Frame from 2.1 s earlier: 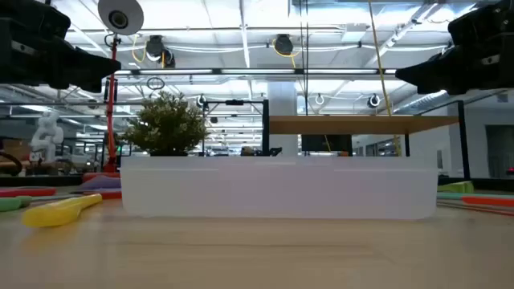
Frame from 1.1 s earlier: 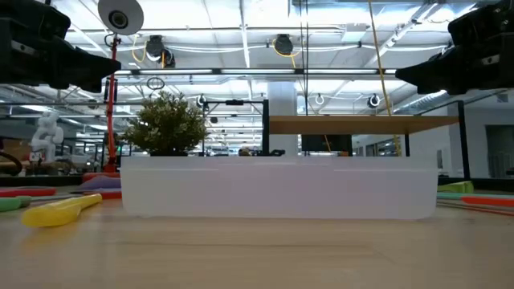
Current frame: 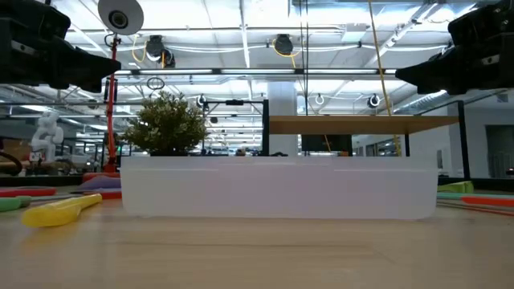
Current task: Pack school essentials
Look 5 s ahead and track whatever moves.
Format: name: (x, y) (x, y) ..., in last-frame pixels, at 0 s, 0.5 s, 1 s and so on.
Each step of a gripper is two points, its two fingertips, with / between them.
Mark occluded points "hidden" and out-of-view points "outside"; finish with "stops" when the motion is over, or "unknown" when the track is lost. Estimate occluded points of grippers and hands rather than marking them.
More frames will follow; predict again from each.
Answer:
robot's left gripper: (118, 66)/(117, 65) (118, 66)/(117, 65) (118, 66)/(117, 65) (118, 66)/(117, 65) (118, 66)/(117, 65) (118, 66)/(117, 65) (118, 66)/(117, 65) (118, 66)/(117, 65) (119, 63)/(117, 62) (119, 58)/(117, 57) (119, 6)/(118, 4)
robot's right gripper: (400, 78)/(400, 78) (400, 78)/(400, 78) (400, 78)/(400, 78) (400, 78)/(400, 78) (400, 61)/(400, 61) (395, 7)/(395, 7) outside outside outside outside outside

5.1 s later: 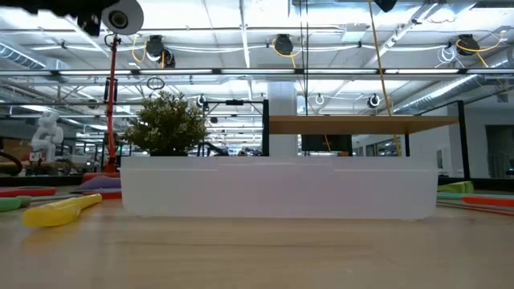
robot's left gripper: outside outside outside (171, 2)/(169, 0) outside stops
robot's right gripper: outside outside (366, 19)/(366, 19) (413, 57)/(413, 57) (473, 133)/(463, 136) (510, 170)/(491, 169) outside/(498, 191) outside outside outside outside/(509, 173)

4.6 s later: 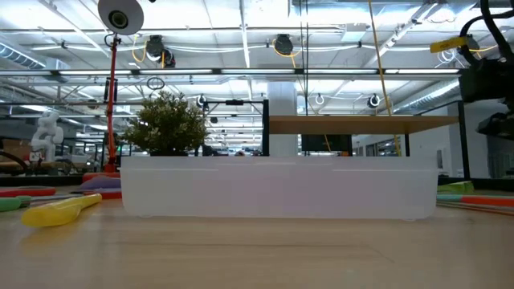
thin teal pen: (484, 200) (484, 200) (484, 200) (489, 200) (499, 183) (461, 137) (389, 100) (331, 80) hidden hidden hidden
robot's right gripper: outside outside/(507, 179) outside/(512, 203) outside outside (500, 132)/(497, 133) (423, 110)/(422, 111) (343, 88)/(342, 89) (314, 146)/(313, 146) (318, 173)/(318, 173) (313, 171)/(313, 171)

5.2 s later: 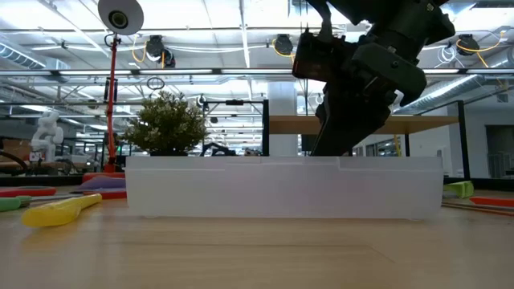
robot's right gripper: (311, 170)/(310, 169) (313, 165)/(309, 165) (375, 112)/(362, 119) (498, 112)/(489, 121) outside outside outside outside outside outside outside

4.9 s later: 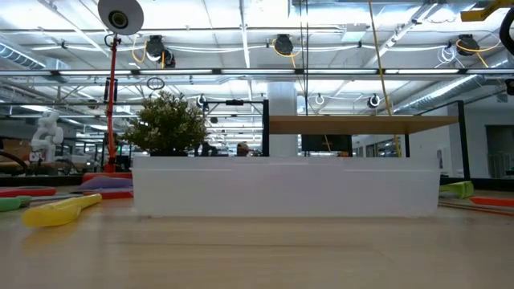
thick teal pen: hidden (511, 169) (425, 136) (338, 104) (312, 100) (300, 104) (290, 112) (288, 133) hidden hidden hidden
robot's right gripper: outside outside (439, 111)/(441, 115) (319, 92)/(321, 96) (295, 95)/(295, 97) (291, 93)/(290, 95) (288, 117)/(286, 118) (291, 143)/(290, 143) (293, 156)/(291, 155) (293, 150)/(290, 149) (323, 111)/(318, 117)

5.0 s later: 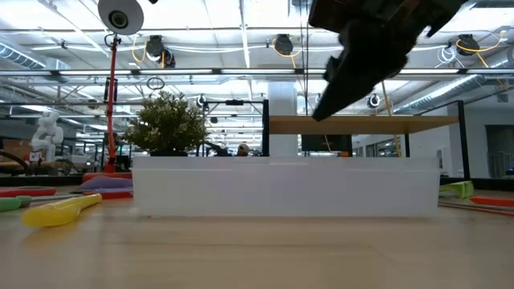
robot's right gripper: (323, 111)/(318, 117) (406, 101)/(408, 110) outside outside outside outside outside outside outside outside outside

